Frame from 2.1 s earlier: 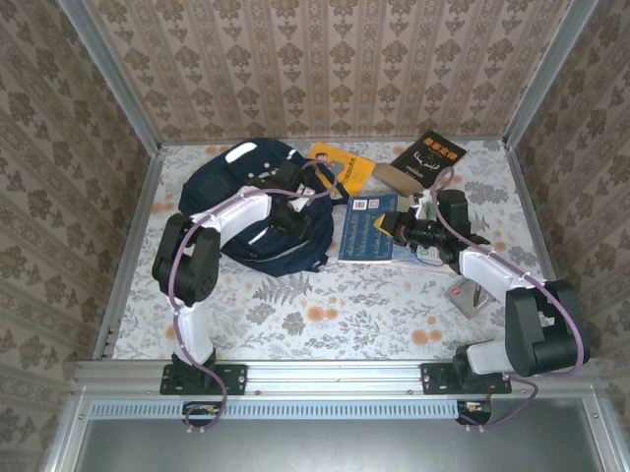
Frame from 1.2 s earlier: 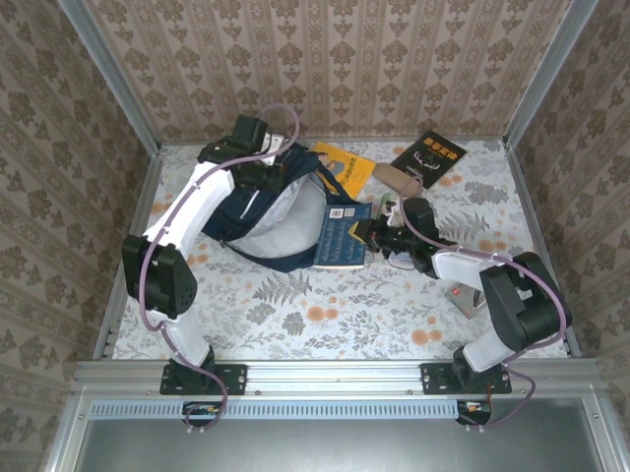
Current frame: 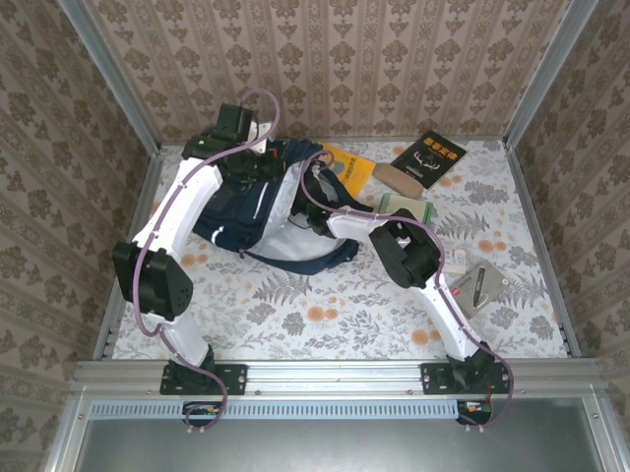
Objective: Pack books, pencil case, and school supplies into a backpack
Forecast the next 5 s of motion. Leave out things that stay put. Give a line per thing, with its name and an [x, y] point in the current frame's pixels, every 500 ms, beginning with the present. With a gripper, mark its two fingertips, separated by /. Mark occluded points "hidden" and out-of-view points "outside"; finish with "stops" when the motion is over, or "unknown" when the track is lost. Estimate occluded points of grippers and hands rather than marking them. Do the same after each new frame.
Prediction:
navy backpack: [270, 205] [268, 206] [258, 213] [251, 217] [246, 220] [240, 223] [239, 223] stops
yellow book: [335, 171] [335, 171] [335, 171] [334, 172] [334, 172] [334, 173] [330, 202] [335, 214] [341, 220] [345, 242] [345, 243]
brown case: [398, 180] [398, 180] [398, 180] [398, 181] [398, 182] [399, 183] [403, 193] stops
left gripper: [282, 167]/[282, 172] [280, 168]/[279, 173] [267, 180]/[266, 185] [264, 190]/[263, 195] [263, 200]/[261, 204] [262, 209]/[260, 213] [275, 202]/[273, 210] [308, 208]/[305, 214] [322, 215]/[319, 221] [333, 229]/[331, 235] [337, 231]/[334, 238]
right gripper: [286, 195]/[289, 200] [283, 196]/[287, 206] [297, 192]/[296, 202] [312, 190]/[310, 199] [328, 189]/[326, 195] [344, 187]/[343, 192] [328, 218]/[328, 223] [331, 222]/[331, 227] [341, 220]/[340, 225] [350, 244]/[349, 249] [355, 239]/[354, 244]

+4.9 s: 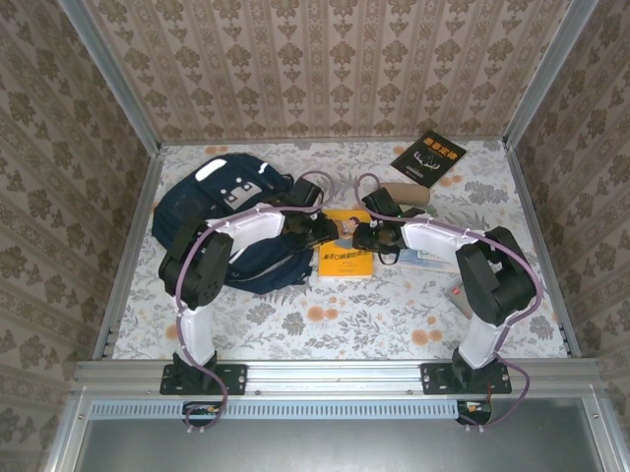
yellow book: [345, 243] [345, 243] [345, 243] [345, 243] [352, 240] [355, 236] [357, 233] [358, 231] [358, 206] [359, 208] [360, 210]
left gripper: [337, 231]/[334, 238] [338, 233]/[334, 239] [339, 233]/[335, 240] [337, 235]/[332, 243] [338, 232]/[329, 243] [341, 227]/[330, 242] [344, 222]/[331, 242] [342, 225]/[332, 240] [339, 202]/[333, 216] [334, 202]/[332, 216] [330, 202]/[331, 215]
right gripper: [354, 239]/[353, 244] [356, 241]/[355, 246] [356, 242]/[355, 247] [356, 242]/[355, 247] [362, 240]/[361, 245] [364, 239]/[363, 244] [365, 238]/[364, 244] [359, 234]/[365, 243] [368, 206]/[386, 226] [371, 206]/[381, 219] [373, 207]/[377, 212]

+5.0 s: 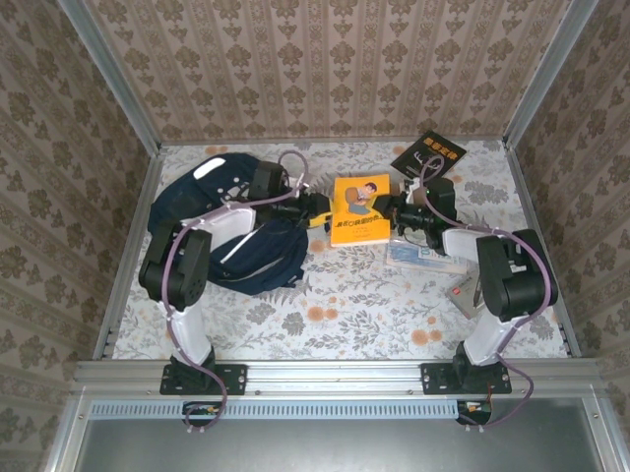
navy backpack: [229, 223] [229, 223] [229, 223] [233, 222] [247, 220] [255, 217] [257, 215] [258, 216] [257, 219] [253, 223] [251, 225]
yellow book: [360, 210] [364, 219] [363, 221] [346, 227] [325, 221] [289, 205] hidden hidden hidden hidden hidden
left gripper: [330, 202]/[331, 215] [298, 221]/[292, 230] [283, 241]/[275, 246] [279, 235]/[273, 238] [268, 196]/[265, 200] [269, 179]/[268, 184] [272, 176]/[271, 181] [271, 175]/[270, 180] [270, 179]/[269, 184] [268, 195]/[267, 199] [270, 204]/[268, 208]
right gripper: [373, 206]/[377, 212] [374, 215]/[378, 220] [373, 217]/[377, 222] [355, 224]/[359, 229] [333, 220]/[337, 225] [297, 209]/[301, 214] [280, 200]/[283, 206] [284, 200]/[287, 213] [299, 196]/[300, 206] [360, 179]/[359, 186] [407, 168]/[407, 172]

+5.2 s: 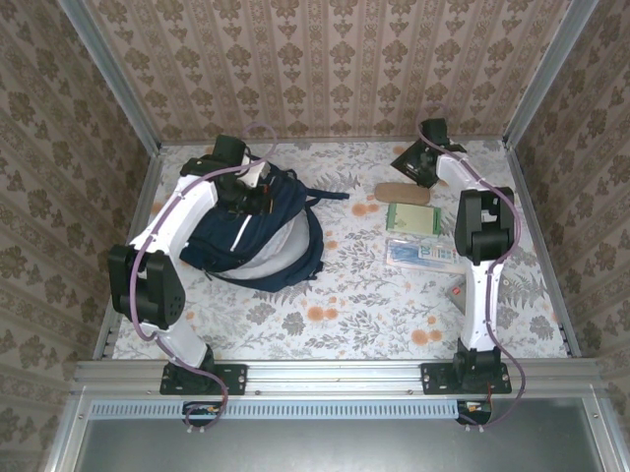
navy backpack: [251, 225] [251, 225] [249, 224] [236, 220] [225, 216] stops
black book: [428, 159] [426, 159] [372, 180] [370, 197] [368, 211] [368, 211] [368, 211] [370, 211] stops
brown case: [403, 193] [403, 193] [373, 221] [381, 241] [388, 257] [388, 257] [388, 257] [390, 257] [392, 257] stops
green notebook: [413, 219] [413, 219] [399, 240] [410, 254] [419, 265] [420, 265] [420, 265] [422, 265] stops
clear stationery pouch: [425, 256] [425, 256] [429, 261] [442, 270] [453, 277] [453, 277] [454, 277] [456, 278] [459, 278] stops
gray notepad with pen: [477, 289] [477, 289] [477, 289] [481, 291] [483, 293] [483, 293] [483, 293] [485, 294] [488, 295] stops
left gripper: [271, 205]/[269, 208] [274, 207]/[272, 211] [276, 207]/[274, 211] [270, 205]/[268, 211] [273, 202]/[271, 210] [312, 195]/[310, 202] [344, 191]/[342, 198] [349, 192]/[348, 199] [350, 192]/[351, 201] [350, 192]/[353, 202] [359, 193]/[362, 205]
right gripper: [416, 165]/[418, 169] [415, 163]/[417, 167] [359, 183]/[361, 188] [361, 199]/[362, 204] [365, 212]/[365, 217] [381, 209]/[381, 214] [390, 206]/[390, 211] stops

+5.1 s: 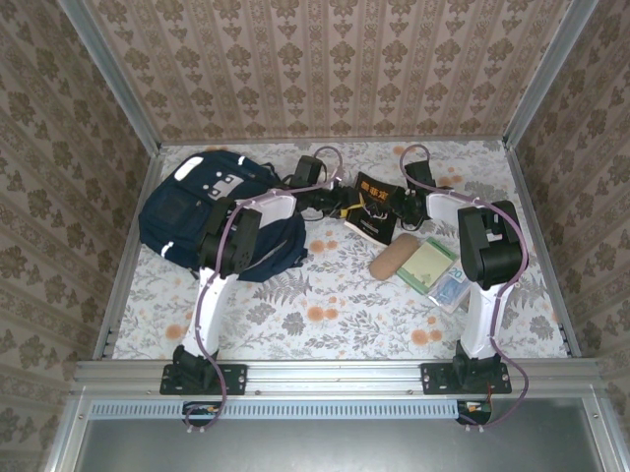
navy backpack: [223, 215] [223, 215] [223, 215] [223, 215] [223, 215] [223, 215] [223, 215] [223, 215] [224, 217] [238, 219] [243, 215]
black book: [374, 209] [371, 210] [366, 187] [362, 174] [358, 178] [357, 190] [348, 200] [342, 205] [327, 212] [292, 207] hidden
left gripper: [360, 194]/[364, 206] [361, 209]/[356, 210] [356, 187]/[352, 193] [350, 176]/[347, 184] [337, 177]/[335, 186] [296, 173]/[298, 187] [274, 203]/[272, 212] [273, 223]/[268, 228] [260, 203]/[257, 207] [253, 185]/[251, 190] [255, 175]/[254, 180]
right gripper: [392, 202]/[392, 208] [384, 201]/[391, 210] [374, 180]/[389, 201] [367, 169]/[383, 192] [365, 174]/[372, 184] [363, 181]/[368, 187] [352, 190]/[357, 196] [346, 195]/[351, 201] [329, 202]/[334, 207] [296, 198]/[301, 203] [275, 194]/[279, 200]

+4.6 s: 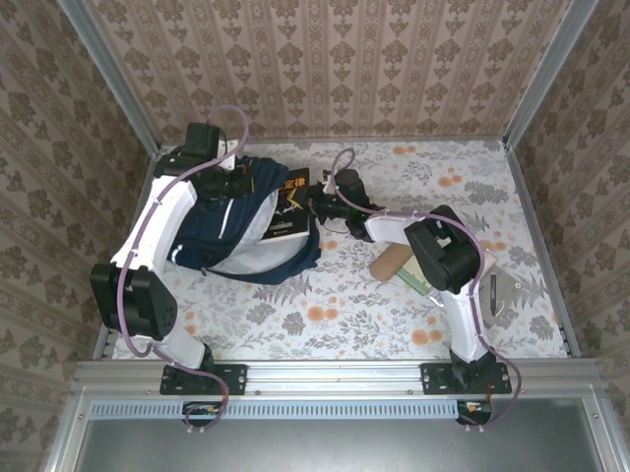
navy backpack: [241, 219] [243, 214] [243, 217] [242, 218] [242, 218] [242, 218] [242, 218] [243, 219] [247, 222] [253, 227] [254, 228]
left gripper: [253, 183]/[251, 188] [255, 173]/[255, 178] [252, 175]/[252, 180] [249, 176]/[249, 181] [250, 176]/[250, 181] [250, 176]/[250, 181] [251, 177]/[251, 182] [253, 178]/[253, 183] [263, 185]/[262, 190] [276, 193]/[275, 200] [283, 191]/[282, 201]
right gripper: [288, 197]/[293, 202] [272, 194]/[276, 200] [274, 188]/[278, 201] [277, 186]/[280, 202] [276, 194]/[278, 202] [273, 199]/[276, 206] [276, 200]/[279, 208] [277, 208]/[280, 215] [310, 210]/[311, 216] [368, 215]/[367, 221] [393, 239]/[393, 245]

